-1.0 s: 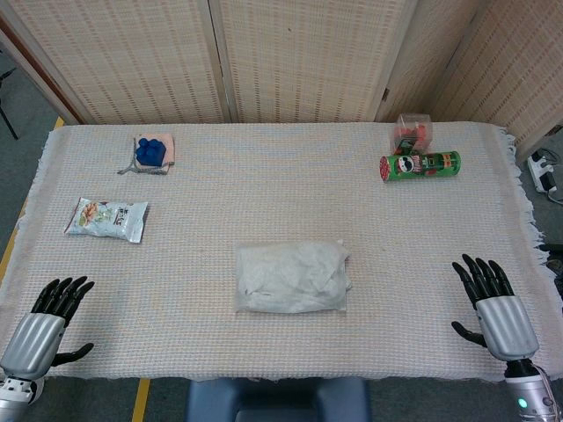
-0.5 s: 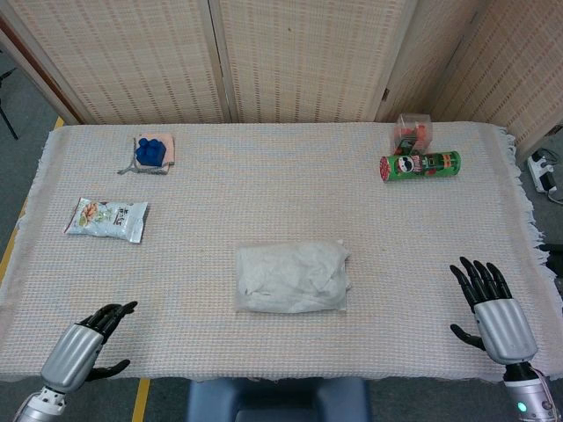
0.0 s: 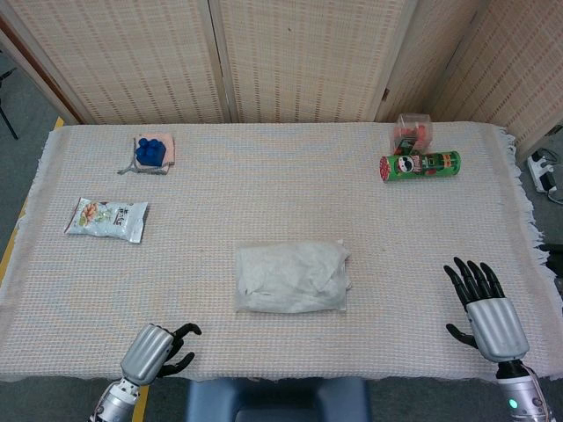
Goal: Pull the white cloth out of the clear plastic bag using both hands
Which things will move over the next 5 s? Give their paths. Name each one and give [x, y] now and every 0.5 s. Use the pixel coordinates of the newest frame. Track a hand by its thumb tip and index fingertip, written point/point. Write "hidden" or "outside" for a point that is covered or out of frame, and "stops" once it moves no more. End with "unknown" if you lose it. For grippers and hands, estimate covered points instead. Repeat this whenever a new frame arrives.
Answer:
clear plastic bag: [290, 277] [290, 277] [290, 277] [290, 277] [291, 277] [292, 277] [291, 279] [290, 280] [288, 280] [285, 279] [275, 274]
left robot hand: [194, 354]/[201, 333] [218, 339]/[224, 315] [229, 324]/[233, 305] [236, 316]/[240, 299] [239, 312]/[242, 299] [243, 310]/[245, 303] [245, 313]/[246, 308] [243, 314]/[244, 309] [240, 312]/[242, 307] [235, 307]/[236, 303] [219, 296]/[220, 292]
right robot hand: [447, 325]/[444, 266] [448, 325]/[444, 266] [451, 321]/[452, 261] [451, 322]/[450, 262] [449, 323]/[448, 263] [448, 323]/[446, 263] [418, 311]/[413, 269] [369, 295]/[364, 272] [345, 297]/[342, 274] [338, 295]/[337, 277] [350, 286]/[349, 276]

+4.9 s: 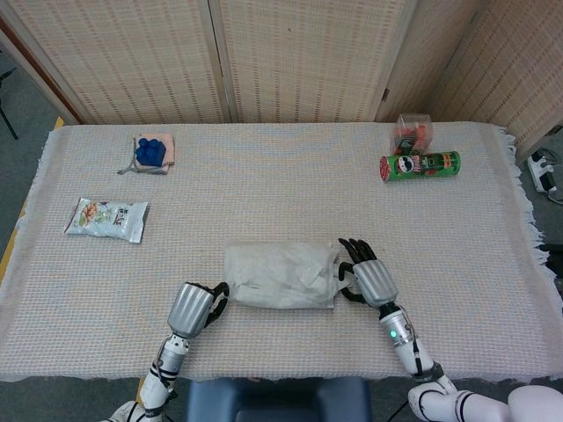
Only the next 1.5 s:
white cloth: [285, 275] [315, 273] [376, 271] [379, 273]
clear plastic bag: [281, 275] [252, 271] [220, 274] [222, 275]
left robot hand: [226, 299]/[227, 295] [192, 287]/[194, 282] [155, 282]/[156, 278] [164, 304]/[166, 261]
right robot hand: [342, 290]/[341, 280] [382, 272]/[381, 262] [442, 260]/[439, 245] [443, 283]/[441, 237]

